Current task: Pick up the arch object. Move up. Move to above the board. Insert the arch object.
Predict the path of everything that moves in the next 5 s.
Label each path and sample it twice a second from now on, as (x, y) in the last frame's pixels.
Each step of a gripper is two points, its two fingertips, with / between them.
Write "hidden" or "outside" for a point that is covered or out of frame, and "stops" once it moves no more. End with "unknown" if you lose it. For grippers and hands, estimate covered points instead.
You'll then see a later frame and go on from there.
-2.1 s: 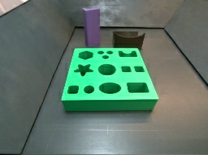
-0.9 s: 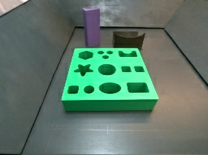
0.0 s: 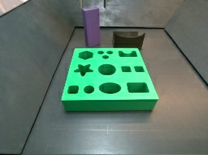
purple arch block: (92, 27) (90, 27) (90, 27) (90, 27) (90, 27) (90, 27) (89, 27) (89, 27) (89, 26) (90, 22) (92, 15)
gripper: (104, 8)/(84, 9) (104, 9)/(83, 10) outside/(81, 1) outside (102, 1)/(87, 4) (94, 13)/(81, 18) (93, 16)/(81, 22) (89, 19)/(84, 21) (90, 18)/(85, 21) (91, 18)/(85, 21) (90, 8)/(84, 10)

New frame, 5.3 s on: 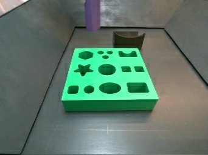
purple arch block: (92, 10) hidden hidden (103, 0) (103, 0) (105, 0) (108, 0) (112, 1) (120, 5) (129, 9) (135, 15)
gripper: (92, 2)/(86, 3) outside outside outside outside outside outside outside outside outside (147, 2)/(134, 2)

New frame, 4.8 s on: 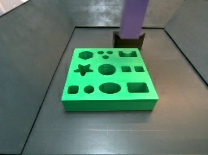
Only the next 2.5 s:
purple arch block: (134, 12) (135, 19) (136, 27) (135, 31) (131, 37) (130, 45)
green board with shaped holes: (108, 76) (108, 76) (108, 76) (108, 76) (107, 77) (105, 79)
gripper: (143, 0)/outside (147, 11)/(134, 11) (145, 23)/(133, 23) (142, 23)/(130, 23) (136, 29)/(124, 28) (135, 40)/(124, 40)

